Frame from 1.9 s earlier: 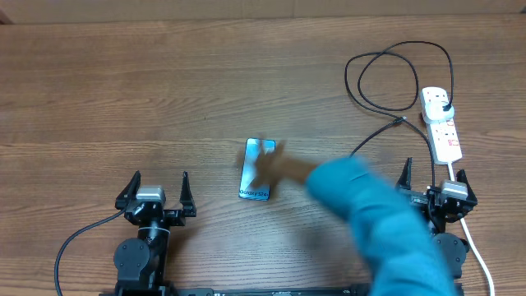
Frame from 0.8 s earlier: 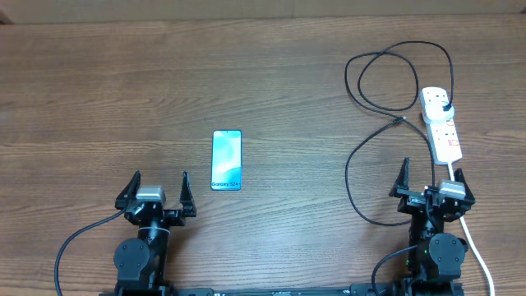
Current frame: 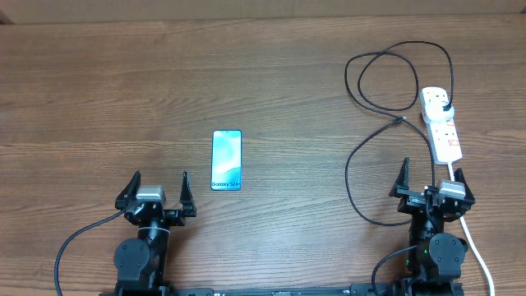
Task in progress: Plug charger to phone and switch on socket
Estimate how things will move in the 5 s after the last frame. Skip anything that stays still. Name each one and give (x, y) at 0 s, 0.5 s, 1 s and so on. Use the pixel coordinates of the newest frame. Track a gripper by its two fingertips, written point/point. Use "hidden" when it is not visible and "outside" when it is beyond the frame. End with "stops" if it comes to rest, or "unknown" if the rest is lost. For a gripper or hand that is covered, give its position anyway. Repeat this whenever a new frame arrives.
robot's left gripper: (140, 175)/(184, 174) (140, 175)/(184, 174) (140, 175)/(184, 174) (140, 175)/(184, 174) (140, 175)/(184, 174) (140, 175)/(184, 174) (141, 174)/(185, 174) (147, 175)/(189, 174) (156, 177)/(196, 178) (150, 176)/(193, 175) (162, 150)/(204, 145)

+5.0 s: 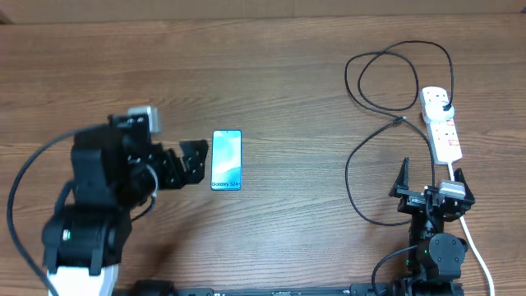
robot's left gripper: (162, 150)/(204, 145) (216, 141)/(259, 142) (221, 153)/(262, 148) (205, 155)/(246, 153) (207, 157)/(244, 160) (207, 154)/(244, 156) (204, 152)/(241, 153) (207, 156)/(244, 157) (207, 160)/(243, 161) stops

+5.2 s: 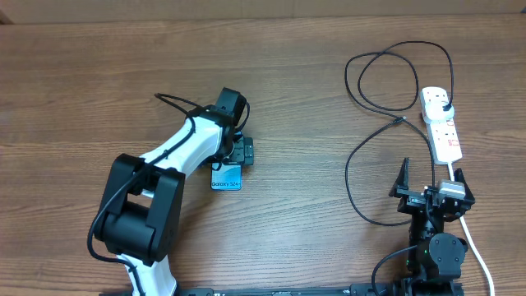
blue-screen smartphone: (227, 160) (227, 160) (227, 160) (228, 161) (232, 165) (248, 172) (261, 174) (277, 175) (285, 169) (288, 160) (287, 150)
robot's left gripper: (207, 161)/(243, 160) (209, 161)/(242, 160) (210, 162)/(245, 161) (213, 163)/(242, 162) (217, 168)/(245, 166) (236, 178)/(263, 173) (250, 181)/(276, 173) (267, 181)/(289, 173) (284, 178)/(302, 166) (293, 172)/(305, 155) (282, 154)/(288, 135)

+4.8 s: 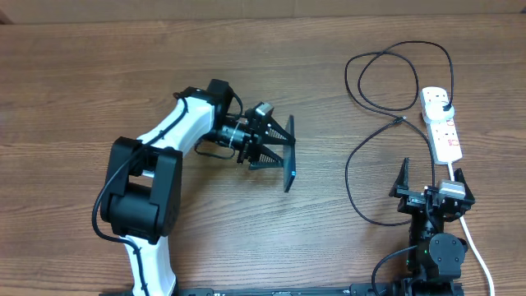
blue-screen smartphone: (289, 154) (284, 146) (281, 141) stops
robot's left gripper: (286, 161)/(295, 142) (278, 149)/(283, 129) stops
robot's right gripper: (407, 161)/(455, 170) (407, 161)/(455, 170) (407, 161)/(455, 170) (407, 161)/(455, 170) (389, 161)/(430, 166) (356, 178)/(361, 179) (345, 192)/(346, 189) (351, 184)/(368, 188) (335, 180)/(361, 179) (290, 185)/(327, 183) (272, 171)/(312, 169)

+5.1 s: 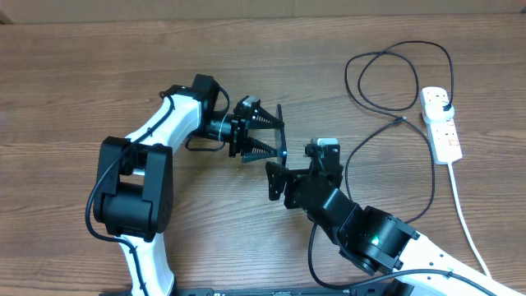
blue-screen smartphone: (281, 141) (281, 141) (281, 141) (281, 141) (281, 141) (281, 141) (279, 140) (278, 140) (278, 145) (302, 153) (298, 162)
robot's left gripper: (279, 150)/(283, 126) (279, 150)/(283, 126) (279, 150)/(283, 126) (279, 150)/(283, 126) (279, 150)/(283, 126) (278, 150)/(282, 125) (277, 149)/(281, 124) (276, 151)/(281, 120) (269, 155)/(274, 121) (238, 148)/(237, 119) (239, 148)/(238, 123)
robot's right gripper: (271, 165)/(312, 162) (262, 158)/(304, 152) (266, 158)/(299, 151) (261, 157)/(289, 151) (269, 159)/(286, 155) (275, 158)/(283, 156) (280, 155)/(283, 155) (282, 155)/(282, 155) (284, 160)/(284, 160) (305, 167)/(305, 167) (298, 173)/(298, 173)

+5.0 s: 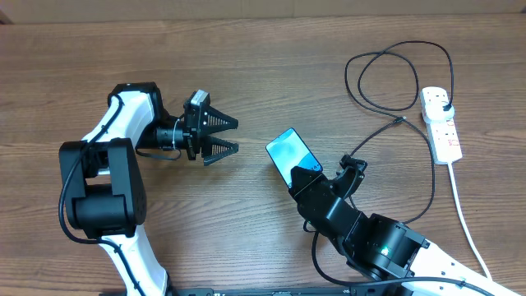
blue-screen smartphone: (298, 162) (289, 153) (284, 148) (284, 147) (280, 141) (277, 139) (275, 137) (273, 137) (273, 139) (276, 145) (275, 146)
robot's left gripper: (239, 148)/(238, 123) (260, 155)/(261, 125) (263, 151)/(264, 123) (270, 142)/(272, 130) (269, 132)/(269, 131) (266, 126)/(266, 123) (272, 126)/(274, 121) (282, 132)/(286, 123) (283, 131)/(285, 125) (284, 133)/(285, 133) (279, 135)/(280, 135)
robot's right gripper: (298, 173)/(298, 173) (284, 160)/(284, 160) (283, 157)/(283, 157) (280, 156)/(280, 156) (278, 148)/(278, 148) (271, 142)/(271, 143) (272, 142)/(272, 142) (265, 144)/(265, 144) (267, 143)/(267, 145) (264, 144)/(267, 152) (254, 148)/(275, 170)

